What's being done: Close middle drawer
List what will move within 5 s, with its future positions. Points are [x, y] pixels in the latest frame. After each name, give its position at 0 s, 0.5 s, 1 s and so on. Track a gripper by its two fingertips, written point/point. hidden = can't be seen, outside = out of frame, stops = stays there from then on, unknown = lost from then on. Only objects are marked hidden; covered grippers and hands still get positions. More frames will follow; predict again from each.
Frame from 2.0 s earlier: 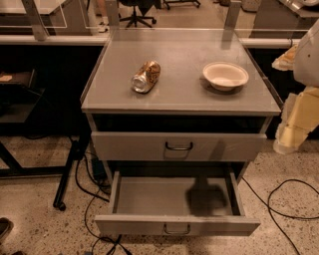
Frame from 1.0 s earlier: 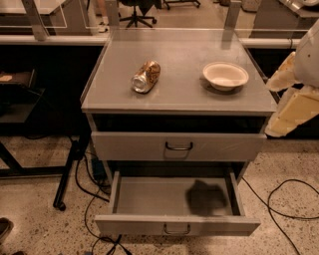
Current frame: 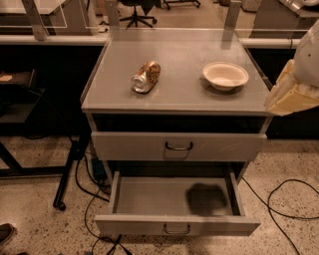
robot gripper: [266, 104]/[270, 110] [268, 126]/[271, 133] [270, 171]/[273, 177] [266, 179]/[269, 185] [255, 202]/[258, 208] [252, 210]/[255, 215] [249, 217]/[253, 222] [241, 228]/[245, 233] [232, 234]/[236, 239] [233, 231]/[237, 235] [235, 227]/[239, 232]

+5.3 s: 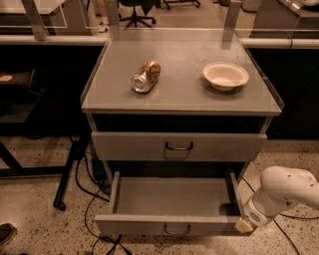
gray drawer with metal handle: [176, 198] [176, 198] [176, 198] [176, 194] [175, 191] [175, 190] [175, 190] [175, 190] [175, 185] [175, 179] [174, 171]
robot gripper: [236, 225]/[240, 230] [234, 225]/[238, 230] [232, 225]/[236, 230] [231, 220]/[235, 224] [230, 215]/[234, 220] [231, 214]/[234, 219] [234, 220]/[237, 225] [233, 218]/[236, 223] [231, 212]/[235, 217] [231, 200]/[234, 205] [231, 193]/[235, 198]

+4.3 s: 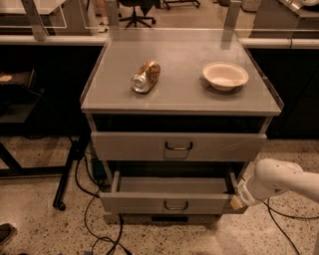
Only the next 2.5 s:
gray drawer with metal handle: [175, 182] [175, 174] [174, 171] [174, 168] [174, 165] [174, 165]
robot gripper: [230, 202]/[234, 207] [231, 195]/[235, 200] [230, 190]/[233, 194] [229, 182]/[232, 187] [231, 178]/[233, 183] [232, 179]/[235, 184]

